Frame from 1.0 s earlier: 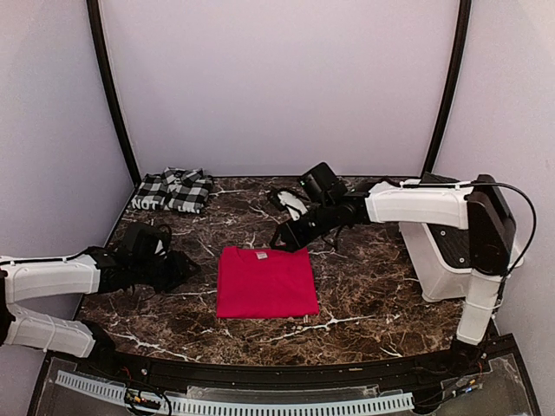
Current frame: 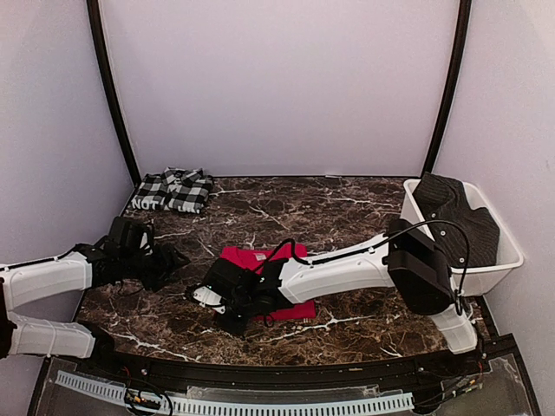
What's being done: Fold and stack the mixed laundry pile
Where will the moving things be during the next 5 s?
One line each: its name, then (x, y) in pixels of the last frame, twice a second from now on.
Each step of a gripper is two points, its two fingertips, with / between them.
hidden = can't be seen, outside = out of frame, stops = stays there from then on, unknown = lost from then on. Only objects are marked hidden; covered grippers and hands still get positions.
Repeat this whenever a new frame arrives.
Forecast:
red folded T-shirt: (266, 283) (266, 281) (264, 282) (259, 284) (251, 269) (246, 224) (224, 192) (207, 174) (203, 171) (194, 174) (185, 179)
left gripper: (190, 260)/(171, 277) (199, 268)/(181, 288) (212, 270)/(202, 294) (211, 279)/(206, 290) (217, 246)/(213, 253) (229, 193)/(227, 200) (218, 165)/(216, 171) (211, 147)/(208, 153) (205, 141)/(202, 147) (188, 146)/(186, 152) (172, 154)/(171, 160)
right gripper: (219, 323)/(236, 335) (225, 321)/(238, 330) (220, 312)/(237, 322) (213, 309)/(227, 317) (224, 290)/(244, 304) (268, 273)/(290, 289) (273, 271)/(296, 288) (273, 271)/(296, 288) (272, 271)/(296, 288) (270, 273)/(293, 289) (268, 275)/(290, 291)

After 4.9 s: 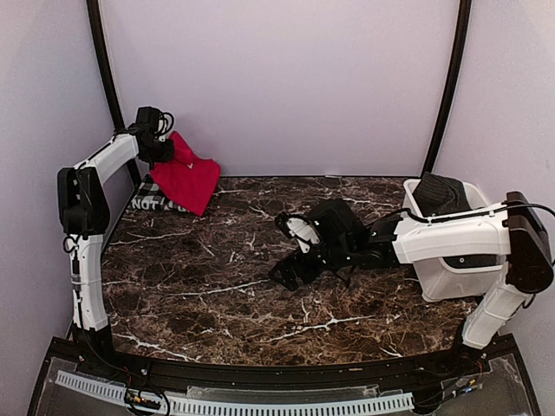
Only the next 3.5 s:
red folded T-shirt: (186, 178) (177, 186) (172, 186) stops
left gripper: (173, 151)/(172, 157) (163, 178)/(161, 184) (154, 179)/(152, 185) (136, 178)/(129, 189) (139, 166)/(134, 179) (159, 121)/(164, 139) (199, 140)/(202, 160) (225, 186)/(226, 205)
right gripper: (269, 275)/(290, 290) (265, 278)/(285, 292) (263, 277)/(284, 291) (263, 277)/(284, 291) (271, 264)/(292, 278) (311, 207)/(332, 224) (339, 192)/(360, 210) (336, 224)/(359, 239)

